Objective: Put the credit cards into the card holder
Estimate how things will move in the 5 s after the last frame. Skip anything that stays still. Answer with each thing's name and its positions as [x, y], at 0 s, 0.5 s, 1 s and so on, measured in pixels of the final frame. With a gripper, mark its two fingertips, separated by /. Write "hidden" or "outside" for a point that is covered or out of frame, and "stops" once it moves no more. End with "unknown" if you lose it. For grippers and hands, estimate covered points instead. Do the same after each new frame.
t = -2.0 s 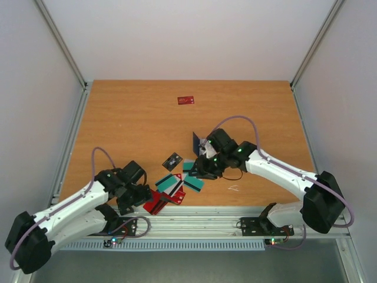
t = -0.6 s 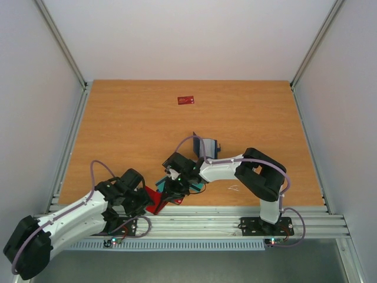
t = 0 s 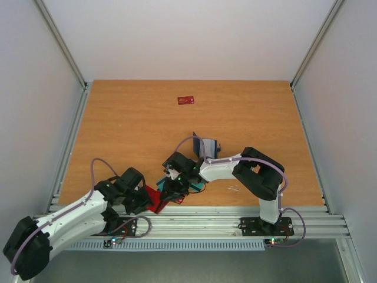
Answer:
red card with black stripe: [154, 200] [154, 199] [157, 188] [161, 176] [170, 156] [183, 128] [192, 110] [204, 112] [217, 135] [220, 145] [217, 147]
red card with chip and logo: [175, 196] [176, 196] [179, 195] [181, 193] stops
teal card with black stripe: [167, 183] [167, 183] [169, 181] [172, 179] stops
robot's left gripper: [149, 208]/[153, 204] [148, 205]/[153, 202] [152, 198]/[153, 197] [156, 188]/[156, 188] [164, 152]/[164, 152] [182, 124]/[182, 124] [187, 115]/[187, 115] [191, 120]/[195, 114] [197, 132]/[203, 130] [199, 141]/[204, 141] [192, 141]/[197, 142]
robot's right gripper: [161, 199]/[166, 199] [161, 199]/[165, 199] [161, 197]/[166, 198] [163, 186]/[169, 188] [183, 142]/[193, 149] [190, 118]/[194, 127] [192, 108]/[193, 110] [204, 108]/[204, 108] [220, 133]/[220, 134] [221, 143]/[221, 143] [217, 145]/[217, 145]

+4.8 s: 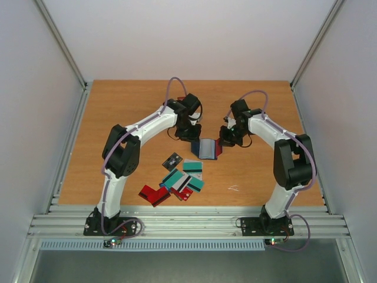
red card with black stripe: [219, 147] [213, 146] [208, 145] [201, 143] [195, 144] [193, 145] [194, 145] [196, 142] [196, 139] stops
dark blue card holder: [204, 148] [203, 148] [201, 149] stops
robot's left gripper: [193, 141]/[198, 142] [192, 141]/[196, 142] [191, 143]/[196, 144] [186, 151]/[190, 150] [182, 146]/[186, 145] [193, 139]/[197, 138] [195, 143]/[198, 141] [191, 144]/[196, 140] [193, 140]/[195, 138] stops
robot's right gripper: [219, 145]/[219, 145] [215, 145]/[215, 145] [207, 143]/[208, 144] [200, 142]/[200, 142] [194, 142]/[194, 142] [192, 142]/[193, 142] [194, 141]/[194, 141] [199, 138]/[199, 138] [197, 136]/[197, 136] [197, 133]/[197, 133] [198, 137]/[201, 141]

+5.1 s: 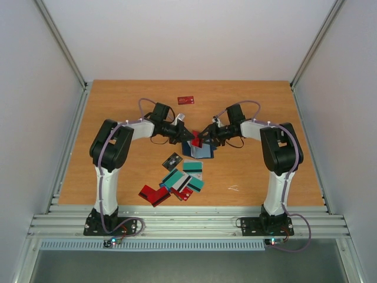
red card with black stripe: [197, 139] [193, 144] [190, 149] [189, 151] [190, 151] [192, 149] [193, 148] [195, 147] [198, 147] [200, 147] [201, 148]
robot's left gripper: [194, 138]/[194, 138] [191, 143]/[191, 143] [188, 148]/[188, 148] [187, 150]/[187, 150] [190, 149]/[190, 149] [191, 148]/[191, 148] [192, 146]/[192, 146] [194, 146]/[194, 146] [196, 146]/[196, 146] [197, 147]/[197, 147] [199, 147]/[199, 147]
robot's right gripper: [198, 137]/[203, 141] [202, 141]/[206, 145] [202, 143]/[207, 146] [202, 143]/[207, 146] [202, 143]/[207, 146] [202, 142]/[207, 146] [207, 147]/[211, 150] [207, 152]/[210, 154] [207, 153]/[209, 155] [207, 153]/[211, 155] [209, 148]/[214, 151]

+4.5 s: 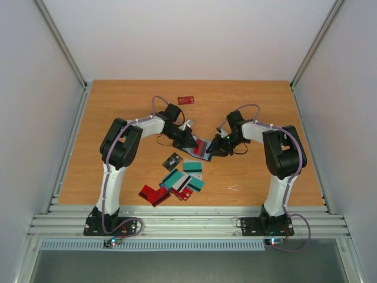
robot's left gripper: [197, 147]/[197, 147] [199, 147]/[199, 147] [200, 147]/[200, 147] [203, 148]/[203, 148] [202, 150]/[206, 148] [195, 152]/[205, 149] [197, 146]/[202, 145] [200, 148]/[200, 148] stops
robot's right gripper: [207, 152]/[211, 154] [209, 147]/[214, 150] [209, 146]/[214, 149] stops

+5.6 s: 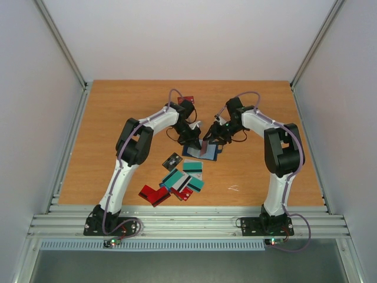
red card with black stripe: [204, 148] [199, 147] [194, 147] stops
red card with black stripe: [160, 196] [160, 196] [160, 196] [160, 196] [160, 196] [160, 196] [160, 196] [160, 196] [163, 197] [169, 199] [170, 199]
red card with black stripe: [149, 194] [149, 194] [149, 194] [149, 194] [149, 194] [149, 194] [149, 194] [149, 194] [152, 196] [159, 201] [160, 201]
robot's left gripper: [200, 149]/[200, 149] [195, 137]/[195, 137] [182, 132]/[182, 132] [169, 158]/[175, 158] [148, 182]/[159, 182] [148, 191]/[160, 191] [149, 197]/[161, 197] [148, 191]/[163, 192] [152, 197]/[167, 198] [160, 202]/[174, 204] [166, 196]/[175, 198]
robot's right gripper: [204, 140]/[209, 143] [197, 139]/[202, 141] [187, 137]/[192, 140] [194, 145]/[199, 148] [198, 166]/[204, 168] [198, 166]/[203, 168] [198, 167]/[203, 169] [198, 166]/[204, 169] [199, 167]/[205, 170] [201, 173]/[207, 175] [196, 184]/[204, 187]

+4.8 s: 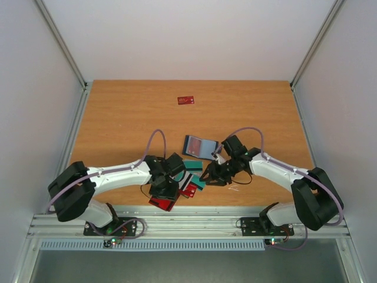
red card with black stripe: [170, 199] [170, 199] [170, 199] [170, 199] [170, 199] [170, 199] [170, 199] hidden [158, 187] [183, 146] [191, 121]
robot's left gripper: [165, 198]/[176, 200] [160, 190]/[166, 190] [158, 194]/[160, 195] [161, 198]/[163, 198] [164, 199]/[166, 199] [165, 200]/[167, 200] [166, 201]/[168, 201] [167, 202]/[169, 202] [164, 186]/[170, 186] [157, 143]/[171, 145] [179, 111]/[187, 109]
robot's right gripper: [200, 180]/[206, 183] [185, 191]/[193, 195] [172, 203]/[181, 206] [166, 204]/[175, 208] [165, 205]/[174, 209] [168, 206]/[173, 208] [170, 207]/[173, 208] [168, 205]/[170, 206] [163, 200]/[163, 201] [186, 150]/[186, 150] [197, 115]/[197, 115]

